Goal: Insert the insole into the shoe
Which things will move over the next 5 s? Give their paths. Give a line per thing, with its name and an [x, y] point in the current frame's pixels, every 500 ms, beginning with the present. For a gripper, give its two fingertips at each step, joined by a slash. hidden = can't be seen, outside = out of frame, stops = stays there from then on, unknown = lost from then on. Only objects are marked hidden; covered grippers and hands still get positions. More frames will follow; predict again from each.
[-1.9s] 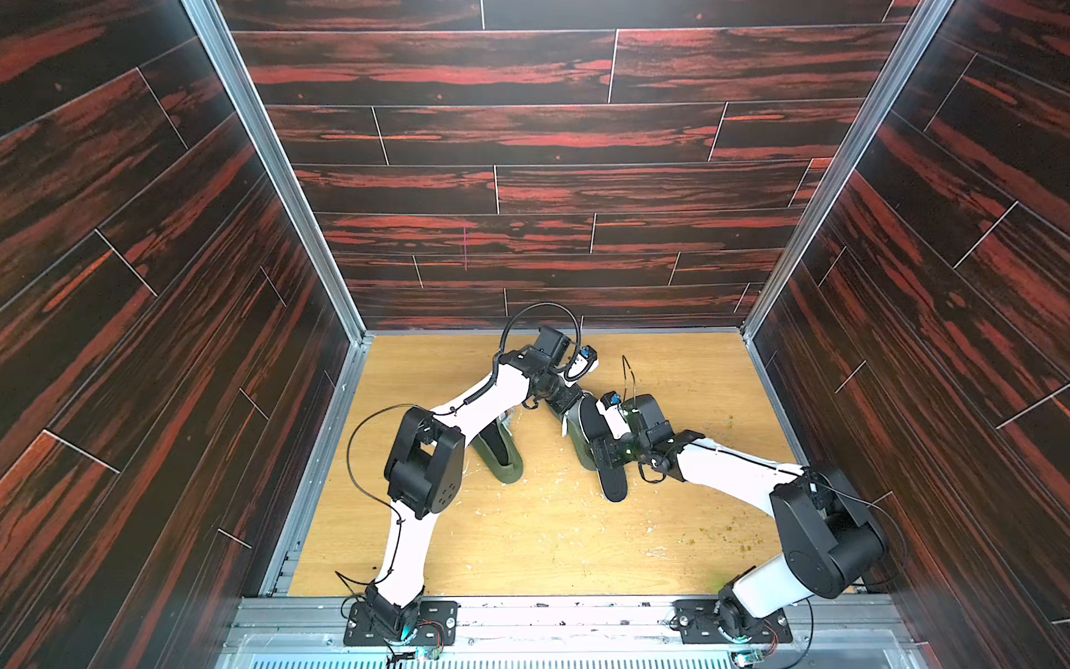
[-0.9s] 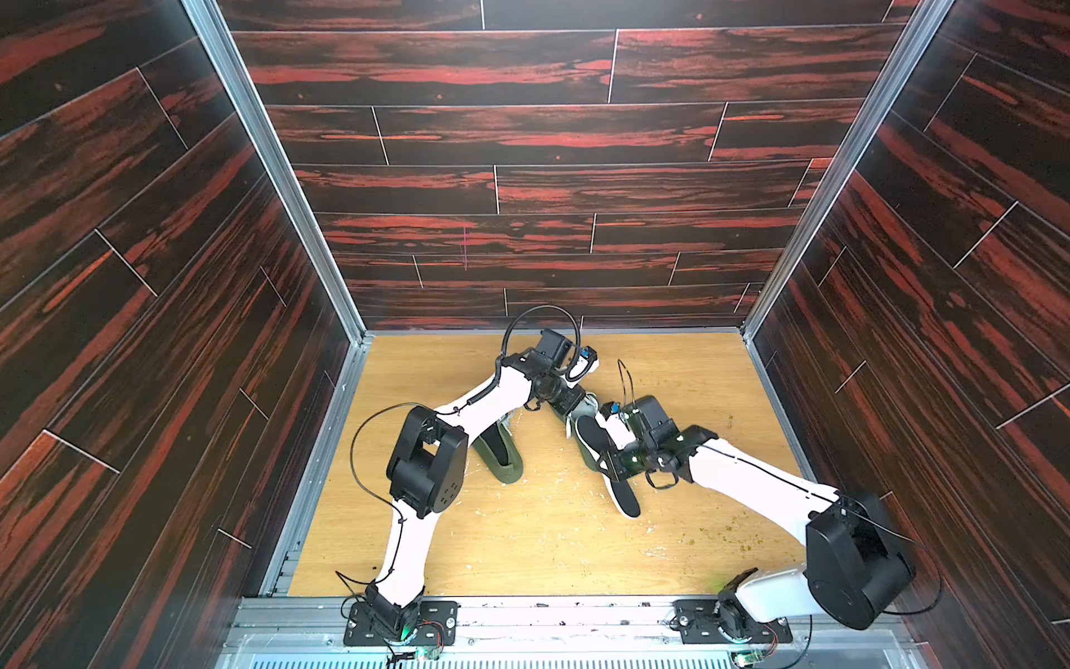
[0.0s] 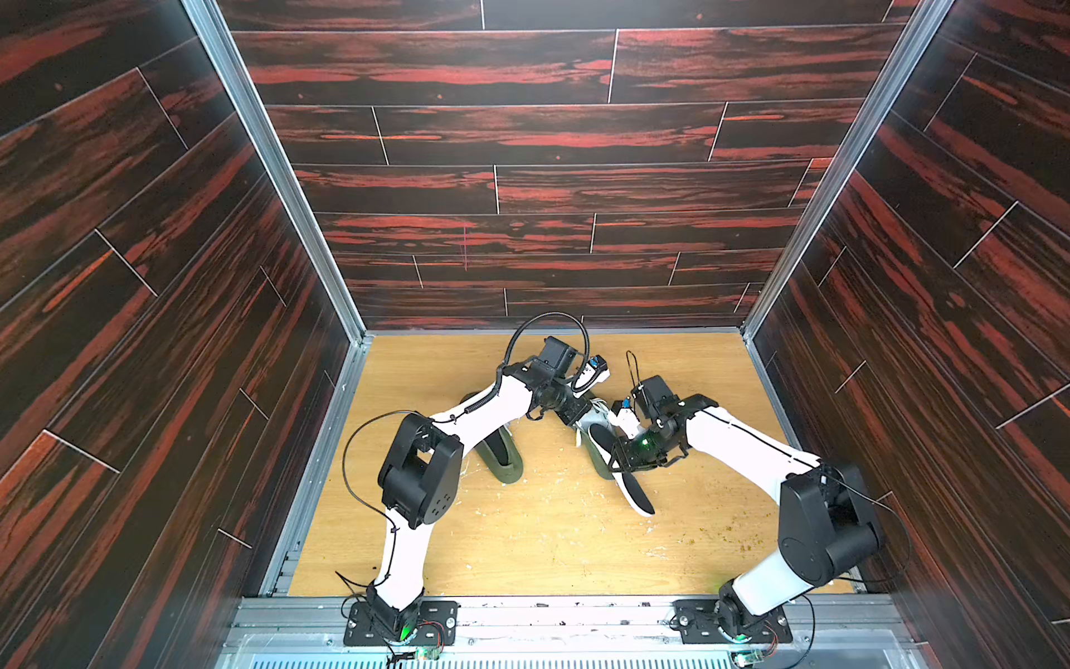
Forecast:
black insole: [622, 467] [623, 451] [616, 443] [610, 445] [606, 444] [603, 443] [603, 439] [602, 437] stops
right gripper: [617, 467]/[614, 455] [620, 453]/[615, 442] [612, 444]/[607, 434] [610, 446]/[605, 435] [627, 464]/[625, 446] [633, 478]/[633, 458] [629, 466]/[629, 448] [625, 455]/[626, 439] [622, 448]/[623, 433] stops

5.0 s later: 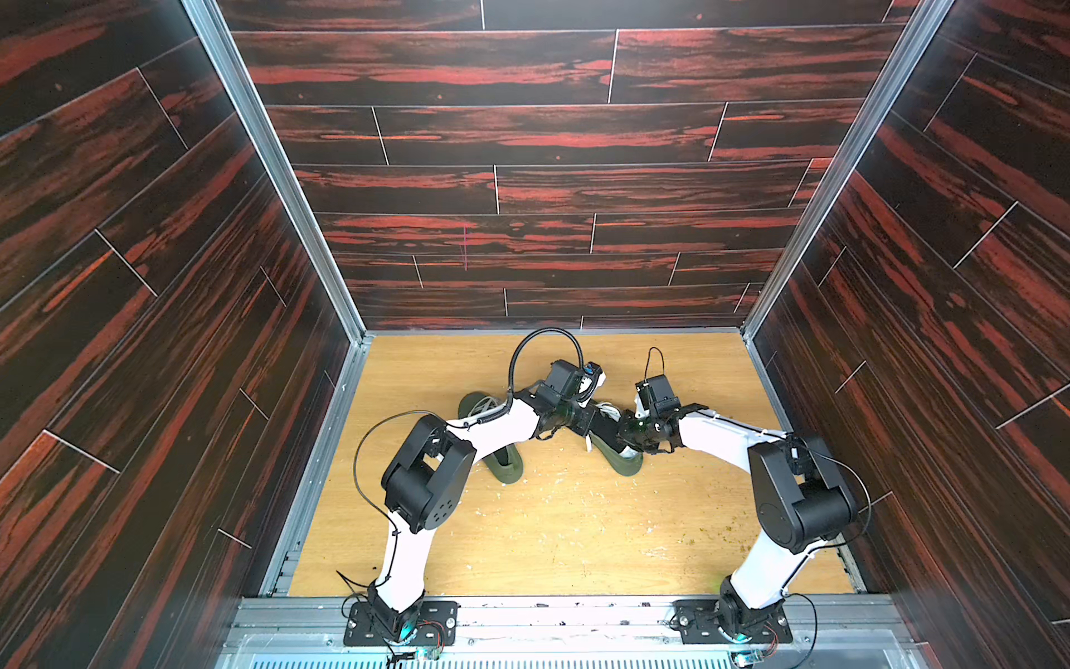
black insole: [607, 430] [610, 428] [609, 430] [606, 429] [606, 430] [607, 432] [584, 436] stops
olive green shoe with white laces: [609, 433] [614, 432] [610, 430] [608, 430] [608, 431] [609, 433] [584, 436] stops
left gripper: [588, 432]/[599, 418] [592, 433]/[600, 420] [590, 433]/[599, 420] [589, 432]/[597, 418] [589, 432]/[598, 419] [590, 433]/[599, 420] [577, 428]/[588, 421] [571, 426]/[582, 421] [560, 411]/[572, 406] [513, 438]/[527, 430] [508, 447]/[521, 442]
right gripper: [620, 443]/[622, 430] [630, 432]/[630, 416] [627, 443]/[629, 430] [622, 447]/[622, 435] [622, 449]/[621, 437] [625, 452]/[623, 439] [594, 461]/[593, 449] [585, 455]/[586, 442] [597, 435]/[597, 420] stops

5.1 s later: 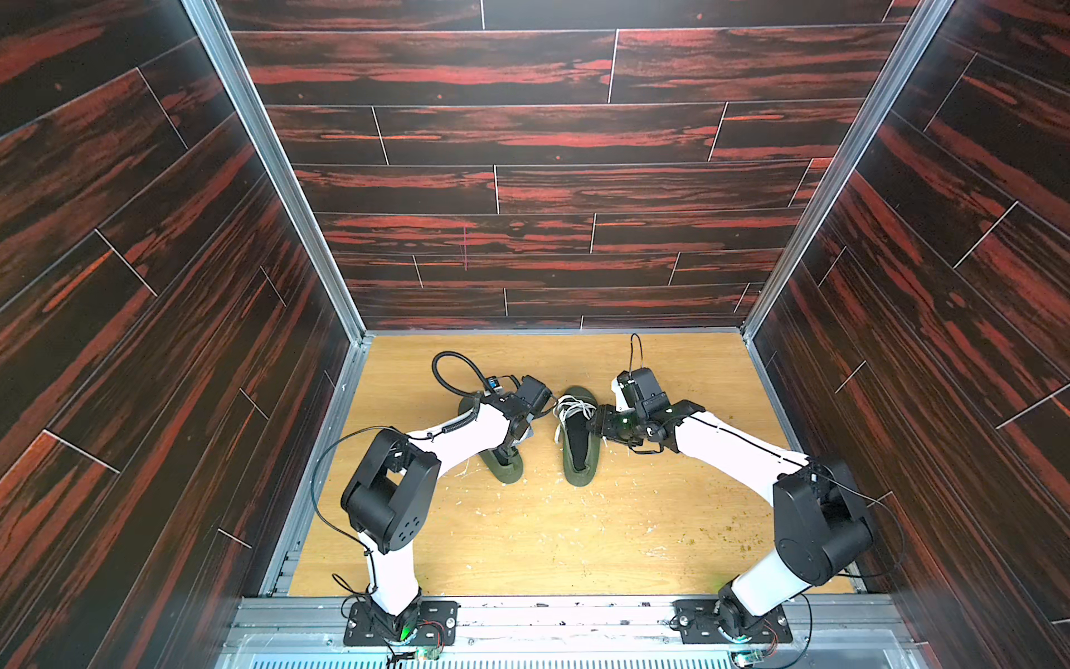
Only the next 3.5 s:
left gripper: [507, 450]/[520, 445] [508, 455]/[523, 450] [508, 468]/[527, 465] [510, 462]/[528, 458] [490, 402]/[507, 397] [422, 406]/[442, 400] [419, 422]/[435, 417] [421, 426]/[436, 421]
right gripper: [597, 433]/[597, 418] [600, 440]/[600, 425] [600, 440]/[600, 425] [604, 440]/[604, 425] [630, 409]/[631, 393] [687, 426]/[696, 404] [694, 444]/[703, 420] [689, 437]/[697, 410]

